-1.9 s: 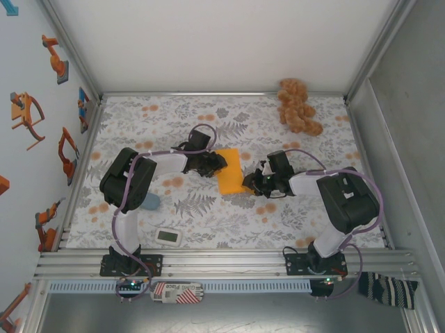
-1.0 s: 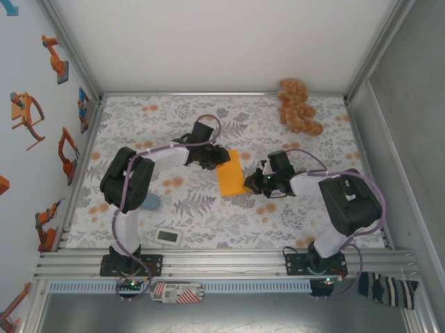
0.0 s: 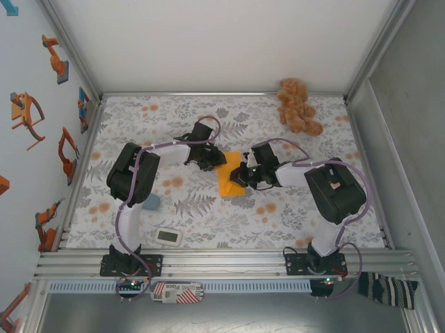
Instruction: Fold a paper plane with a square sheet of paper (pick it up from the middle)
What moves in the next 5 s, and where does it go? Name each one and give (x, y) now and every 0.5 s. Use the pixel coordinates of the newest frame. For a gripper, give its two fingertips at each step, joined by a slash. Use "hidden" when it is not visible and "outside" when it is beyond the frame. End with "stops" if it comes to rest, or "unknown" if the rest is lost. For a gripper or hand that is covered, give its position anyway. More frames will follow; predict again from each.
robot's left gripper: (222, 166)/(226, 164) (222, 166)/(225, 165) (222, 166)/(225, 165) (222, 166)/(225, 165) (222, 166)/(225, 165) (222, 166)/(225, 165) (222, 166)/(225, 165) (222, 166)/(225, 165) (218, 165)/(222, 163) (199, 153)/(204, 150) (205, 163)/(209, 161)
robot's right gripper: (228, 180)/(228, 180) (225, 177)/(226, 177) (226, 177)/(226, 177) (225, 176)/(225, 176) stops

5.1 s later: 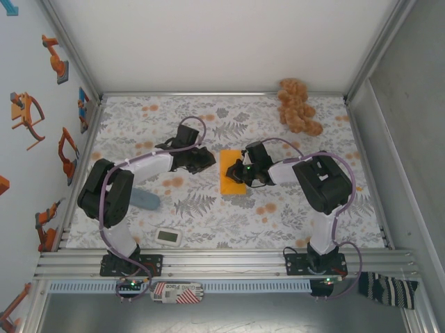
robot's left gripper: (212, 164)/(214, 163) (222, 171)/(223, 170) stops
robot's right gripper: (226, 176)/(226, 176) (226, 176)/(226, 176) (226, 176)/(226, 176) (227, 177)/(227, 177) (229, 177)/(229, 177) (236, 178)/(236, 178) (235, 168)/(236, 168) (235, 173)/(235, 173) (253, 166)/(253, 166) (233, 172)/(233, 172) (232, 176)/(233, 176)

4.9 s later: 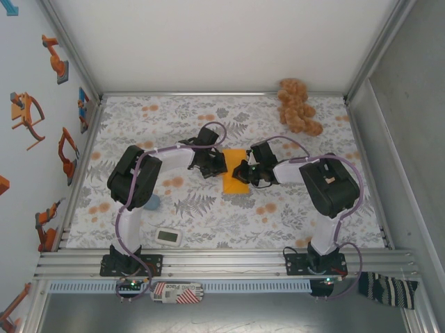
robot's left gripper: (225, 173)/(226, 172) (226, 172)/(229, 171) (233, 184)/(233, 184) (232, 187)/(232, 187) (231, 186)/(231, 186) (230, 186)/(230, 186) (228, 188)/(229, 188) (225, 191)/(227, 190) (231, 182)/(232, 182) (229, 185)/(230, 185) (228, 187)/(228, 187)

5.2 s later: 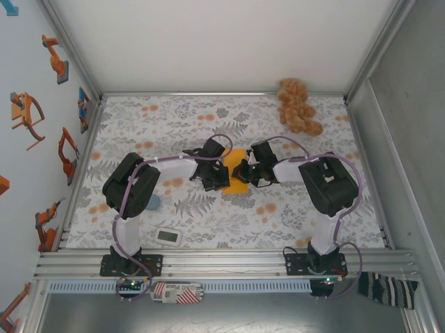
robot's left gripper: (228, 187)/(228, 187) (223, 192)/(224, 192) (219, 190)/(219, 190) (225, 188)/(226, 188) (224, 189)/(224, 189) (224, 189)/(224, 189) (224, 189)/(224, 189) (227, 185)/(227, 185) (224, 190)/(225, 190) stops
robot's right gripper: (232, 176)/(232, 176) (232, 177)/(232, 177) (232, 177)/(232, 177) (232, 176)/(232, 176) (233, 176)/(234, 177) (231, 177)/(231, 177) (228, 183)/(228, 183) (228, 183)/(229, 183) (228, 183)/(229, 183) (239, 171)/(239, 171) (252, 154)/(252, 154)

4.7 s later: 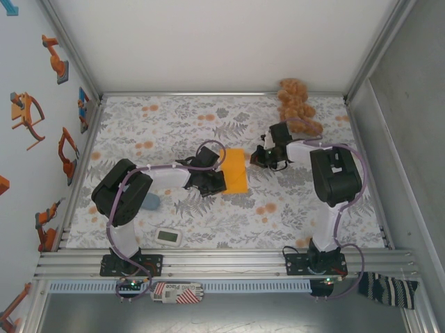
orange folded paper: (233, 171) (233, 171) (233, 171) (233, 171) (233, 171) (233, 171) (233, 170) (236, 164) (227, 129) (222, 121) (224, 121)
robot's left gripper: (224, 190)/(225, 190) (228, 181)/(230, 180) (225, 177)/(228, 176) (225, 178)/(228, 177) (225, 178)/(227, 177) (224, 178)/(227, 177) (224, 178)/(227, 177) (212, 164)/(220, 160) (208, 152)/(220, 142) (219, 139)/(224, 133) (221, 136)/(223, 133)
robot's right gripper: (250, 162)/(250, 162) (252, 162)/(254, 163) (241, 166)/(247, 171) (238, 171)/(243, 175) (237, 171)/(240, 174) (238, 169)/(240, 171) (237, 166)/(238, 166) (239, 154)/(239, 155) (233, 121)/(233, 121) (231, 116)/(231, 116) (232, 115)/(232, 115)

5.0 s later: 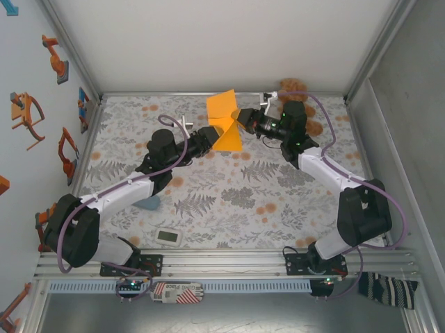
orange folded paper: (224, 121) (222, 123) (203, 131) (194, 145) (198, 152) (204, 158) (211, 163) (216, 167) (221, 170) (225, 173) (225, 173)
robot's left gripper: (221, 136)/(223, 133) (220, 136)/(221, 136) (204, 144)/(206, 143) (189, 155)/(190, 155) (209, 169)/(216, 171) (205, 162)/(221, 158) (172, 169)/(193, 161) (173, 170)/(194, 161) (182, 171)/(201, 161) (203, 181)/(217, 172) (212, 187)/(221, 182)
robot's right gripper: (232, 115)/(232, 115) (236, 120)/(239, 124) (262, 126)/(268, 130) (271, 132)/(278, 136) (278, 134)/(286, 139) (262, 144)/(269, 148) (215, 169)/(218, 170) (216, 177)/(219, 177) (228, 174)/(232, 174) (229, 175)/(232, 176) (231, 177)/(234, 178)

